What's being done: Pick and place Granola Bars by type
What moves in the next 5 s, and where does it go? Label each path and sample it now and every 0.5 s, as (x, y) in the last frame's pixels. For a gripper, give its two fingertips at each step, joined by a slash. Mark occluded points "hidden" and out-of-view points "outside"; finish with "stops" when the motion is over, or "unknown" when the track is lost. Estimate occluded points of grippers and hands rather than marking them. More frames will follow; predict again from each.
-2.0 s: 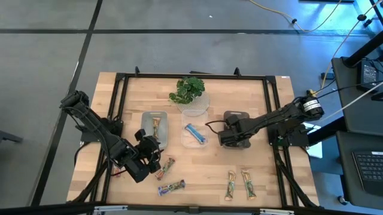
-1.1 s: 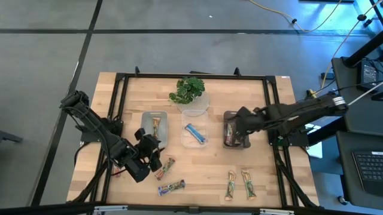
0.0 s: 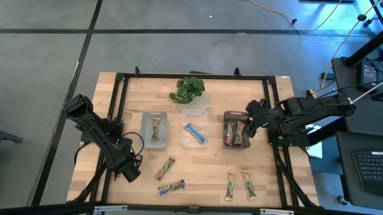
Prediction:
blue and red granola bar: (117, 166) (117, 167) (117, 170) (116, 174) (118, 177) (119, 178) (119, 178) (133, 170) (151, 160) (169, 150) (186, 148)
robot's left gripper: (120, 155)/(126, 156) (117, 153)/(123, 155) (116, 158)/(122, 160) (113, 162)/(119, 163) (119, 167)/(125, 169) (120, 167)/(125, 169) (119, 167)/(124, 169) (120, 167)/(123, 168) (143, 160)/(145, 161) (168, 142)/(170, 143) (189, 141)/(189, 144)
robot's right gripper: (241, 121)/(245, 116) (238, 123)/(242, 118) (237, 123)/(241, 118) (237, 123)/(241, 118) (237, 123)/(241, 118) (237, 123)/(241, 118) (237, 123)/(241, 118) (237, 123)/(241, 118) (228, 128)/(230, 122) (210, 139)/(210, 132) (195, 152)/(193, 145)

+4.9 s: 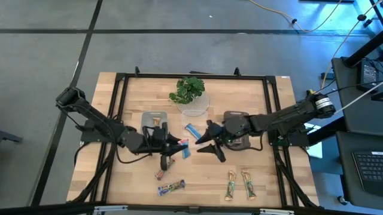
blue and red granola bar: (185, 149) (188, 146) (191, 140) (192, 137) (193, 139) (214, 134) hidden hidden hidden hidden (234, 130)
robot's left gripper: (188, 143)/(188, 146) (192, 141)/(191, 144) (194, 133)/(194, 136) (194, 129)/(194, 132) (193, 126)/(194, 132) (182, 125)/(183, 131) (185, 128)/(186, 134) (186, 130)/(188, 136) stops
robot's right gripper: (197, 151)/(195, 144) (192, 150)/(190, 143) (192, 149)/(189, 142) (191, 147)/(190, 144) (192, 148)/(191, 146) (216, 142)/(217, 140) (233, 132)/(235, 131) (234, 134)/(236, 133) (234, 134)/(236, 133) (235, 134)/(240, 131) (236, 134)/(242, 130)

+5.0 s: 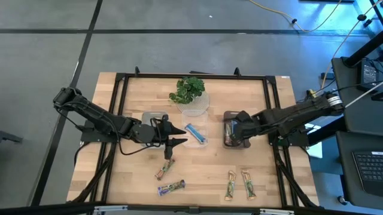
robot's left gripper: (187, 133)/(188, 139) (187, 140)/(187, 146) (186, 146)/(185, 153) (186, 143)/(185, 154) (186, 143)/(185, 155) (176, 153)/(177, 165) (168, 161)/(171, 171) (165, 163)/(168, 174) (167, 166)/(172, 176) (165, 166)/(169, 175) (165, 167)/(167, 170)

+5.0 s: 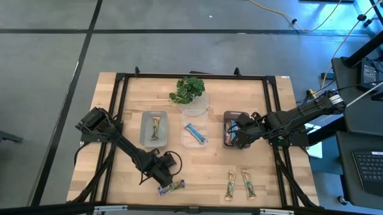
red, green and blue granola bar: hidden (170, 165) (193, 149) (200, 144) (201, 144) (202, 144) (211, 144) (228, 135) stops
robot's left gripper: (165, 167)/(167, 170) (170, 166)/(171, 168) (196, 146)/(197, 149) (203, 141)/(204, 144) (204, 141)/(204, 144) (203, 140)/(204, 144) (194, 138)/(195, 148) (188, 143)/(189, 152) (188, 145)/(189, 155) (184, 152)/(183, 161) (183, 151)/(183, 160)
robot's right gripper: (235, 133)/(240, 127) (229, 136)/(233, 130) (211, 144)/(211, 136) (205, 144)/(203, 135) (201, 145)/(200, 139) (201, 144)/(200, 141) (207, 145)/(207, 141) (231, 128)/(233, 126) (232, 126)/(234, 125) (231, 134)/(235, 133) (239, 145)/(246, 142)

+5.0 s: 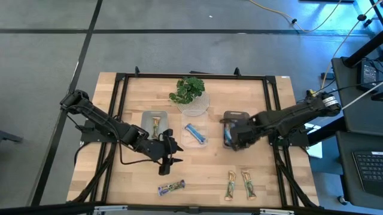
tan and green granola bar: (249, 185) (249, 185) (249, 185) (249, 185) (249, 185) (235, 155) (225, 129) (208, 137) (204, 140) stops
robot's left gripper: (183, 151)/(183, 160) (184, 145)/(185, 154) (184, 144)/(185, 153) (184, 144)/(185, 154) (184, 144)/(185, 154) (189, 149)/(188, 159) (203, 146)/(202, 155) (210, 144)/(209, 152) (210, 143)/(209, 151) (210, 140)/(210, 147) (210, 139)/(210, 147)
robot's right gripper: (239, 145)/(246, 142) (248, 172)/(256, 169) (244, 180)/(251, 176) (244, 181)/(250, 179) (246, 181)/(250, 179) (229, 158)/(232, 155) (220, 132)/(222, 127) (206, 140)/(207, 134) (199, 144)/(200, 138) stops

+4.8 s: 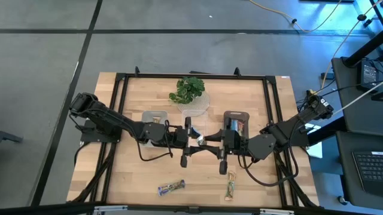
tan and green granola bar: (202, 140) (202, 140) (202, 139) (200, 137) (198, 138) (200, 138) (201, 140) (202, 141) (198, 136) (184, 125) hidden
robot's left gripper: (210, 140)/(210, 147) (210, 138)/(209, 150) (210, 132)/(210, 148) (210, 135)/(209, 151) (210, 139)/(209, 149) (209, 141)/(209, 147) (209, 143)/(209, 149) (208, 143)/(207, 148) (207, 143)/(206, 148) (185, 128)/(186, 131) (165, 128)/(168, 130)
robot's right gripper: (199, 145)/(200, 139) (199, 145)/(200, 139) (200, 142)/(201, 137) (196, 142)/(197, 136) (196, 141)/(197, 136) (197, 142)/(199, 136) (199, 143)/(201, 138) (200, 143)/(201, 138) (203, 149)/(204, 139) (219, 148)/(224, 138) (225, 155)/(232, 148)

